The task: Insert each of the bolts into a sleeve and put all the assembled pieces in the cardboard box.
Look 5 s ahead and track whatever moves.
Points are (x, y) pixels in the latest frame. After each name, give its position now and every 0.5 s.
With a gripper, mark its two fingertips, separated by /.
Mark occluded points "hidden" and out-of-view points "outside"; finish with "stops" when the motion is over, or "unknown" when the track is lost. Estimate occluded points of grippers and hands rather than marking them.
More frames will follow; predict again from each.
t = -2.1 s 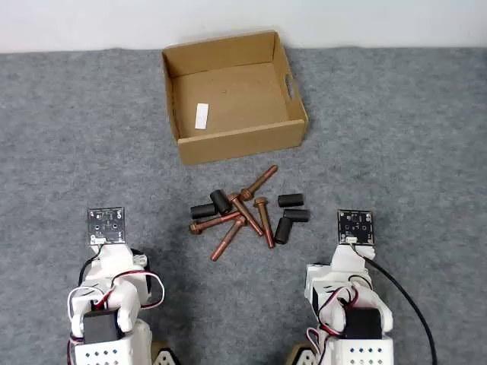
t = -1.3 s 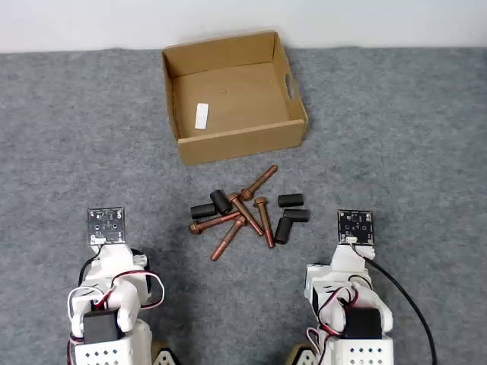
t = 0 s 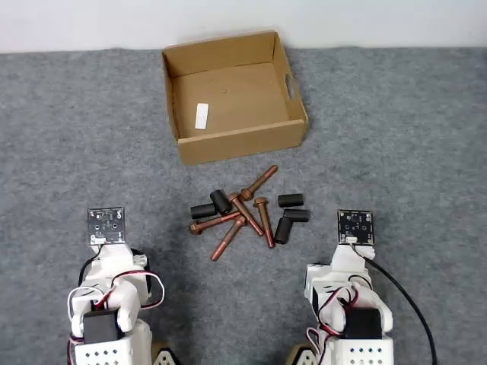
right gripper: (321, 275)/(329, 275) (321, 275)/(329, 275) (321, 275)/(329, 275) (321, 275)/(329, 275) (321, 275)/(329, 275) (314, 272)/(322, 271) (307, 269)/(315, 268) (308, 257)/(316, 256) (335, 220)/(343, 219) (336, 216)/(343, 214) (323, 225)/(328, 218)

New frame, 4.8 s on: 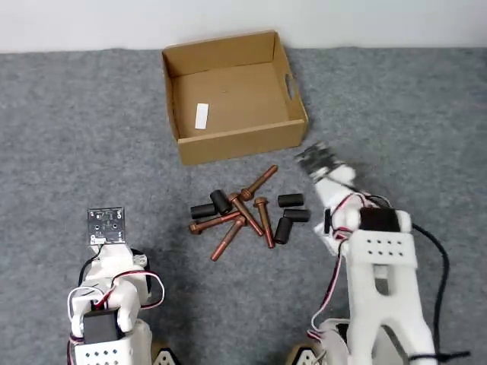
left gripper: (131, 266)/(139, 266) (131, 266)/(139, 266) (131, 266)/(139, 266) (131, 266)/(139, 266) (131, 266)/(139, 266) (131, 266)/(139, 266) (131, 266)/(139, 266) (131, 266)/(139, 266) (131, 266)/(139, 266) (117, 237)/(124, 236) (129, 217)/(138, 217)
right gripper: (329, 226)/(335, 221) (314, 223)/(318, 214) (304, 208)/(309, 192) (294, 209)/(300, 188) (286, 211)/(291, 191) (287, 205)/(291, 189) (296, 187)/(303, 175) (316, 184)/(329, 180) (352, 218)/(367, 220) (369, 243)/(385, 247) (378, 255)/(393, 261)

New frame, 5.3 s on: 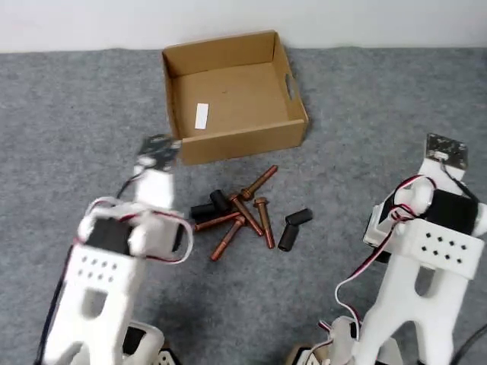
black sleeve: hidden hidden hidden hidden hidden hidden (388, 251) (337, 239) (258, 236) (242, 239) (225, 242)
copper bolt: (229, 237) (229, 237) (229, 237) (229, 237) (222, 232) (212, 224) hidden (183, 215) (184, 208) (194, 208) (205, 209)
left gripper: (164, 222)/(174, 224) (212, 221)/(228, 230) (219, 230)/(236, 240) (224, 230)/(236, 239) (221, 222)/(231, 230) (203, 218)/(213, 224) (183, 223)/(196, 227) (173, 210)/(190, 211) (169, 200)/(189, 198) (180, 200)/(200, 200) (190, 200)/(211, 202)
right gripper: (379, 255)/(394, 261) (393, 261)/(408, 268) (396, 263)/(411, 270) (396, 263)/(411, 270) (401, 260)/(415, 268) (402, 255)/(417, 264) (378, 250)/(396, 257) (326, 239)/(347, 241) (249, 239)/(269, 231) (232, 242)/(252, 233) (216, 245)/(235, 235)

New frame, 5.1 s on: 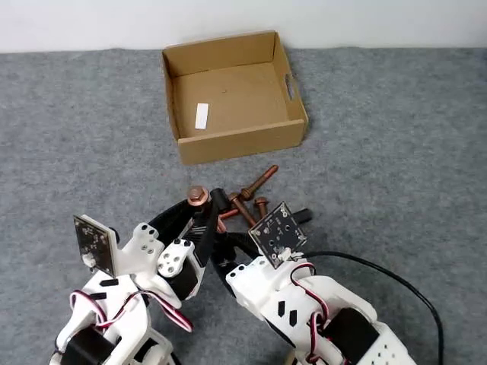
black sleeve: (222, 243) (222, 243) (223, 244) (223, 244) (224, 242) (226, 241) (229, 242) (233, 241) (238, 240) (255, 211) (277, 170)
copper bolt: (207, 209) (205, 212) (207, 219) (201, 217) (202, 219) (213, 229) (223, 235) (229, 234) (235, 234) (254, 207) (271, 135)
left gripper: (193, 200)/(213, 202) (189, 205)/(211, 205) (192, 211)/(213, 212) (186, 209)/(207, 211) (187, 212)/(208, 214) (199, 222)/(220, 225) (205, 226)/(226, 232) (199, 221)/(222, 230) (194, 216)/(218, 227) (173, 212)/(191, 219) (145, 217)/(152, 216)
right gripper: (212, 246)/(231, 235) (212, 246)/(231, 236) (213, 246)/(232, 236) (213, 247)/(232, 235) (214, 246)/(233, 232) (216, 246)/(235, 231) (218, 245)/(238, 231) (222, 241)/(242, 228) (225, 237)/(247, 225) (242, 208)/(265, 200) (259, 137)/(282, 134)

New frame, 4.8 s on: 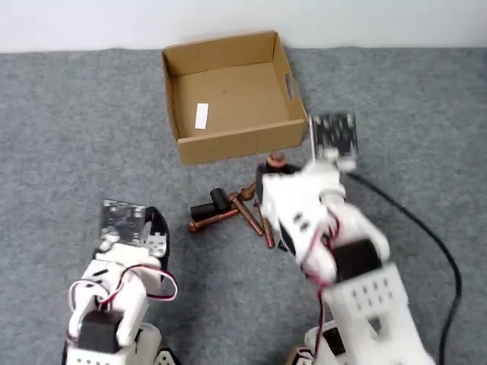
black sleeve: (277, 170) hidden hidden hidden hidden (250, 126) stops
copper bolt: (277, 168) (263, 86) (250, 103) (250, 122) hidden (250, 125) stops
left gripper: (146, 210)/(154, 208) (143, 227)/(151, 227) (143, 236)/(151, 236) (141, 230)/(148, 230) (141, 232)/(148, 232) (135, 232)/(143, 232) stops
right gripper: (263, 169)/(288, 167) (253, 88)/(272, 85) (241, 106)/(258, 103) (240, 125)/(259, 122) (240, 125)/(264, 122) (254, 171)/(277, 168) (264, 212)/(285, 208) (271, 233)/(291, 230) (275, 241)/(295, 238) (279, 238)/(295, 239) (302, 239)/(318, 243)

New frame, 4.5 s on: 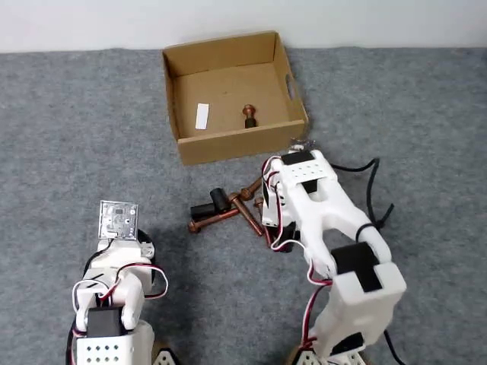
black sleeve: (288, 239) hidden hidden hidden hidden (361, 243) (361, 243) (361, 243) (361, 243) (361, 244) (358, 249)
copper bolt: (266, 222) (266, 222) (266, 222) (266, 222) (266, 222) (266, 222) (266, 222) (266, 222) (264, 223) (263, 202) (240, 200)
left gripper: (134, 232)/(142, 232) (137, 230)/(145, 230) (139, 228)/(149, 229) (151, 224)/(162, 225) (200, 212)/(213, 213) (241, 205)/(257, 206) (253, 217)/(270, 217) (253, 214)/(272, 214) (257, 217)/(269, 217) (257, 192)/(269, 192) (237, 185)/(250, 186)
right gripper: (279, 238)/(295, 239) (302, 239)/(318, 243) (325, 241)/(341, 247) (345, 242)/(360, 251) (348, 240)/(365, 250) (351, 240)/(368, 249) (351, 240)/(368, 249) (351, 239)/(368, 248) (351, 239)/(368, 248) (350, 241)/(370, 248) (346, 246)/(367, 252)

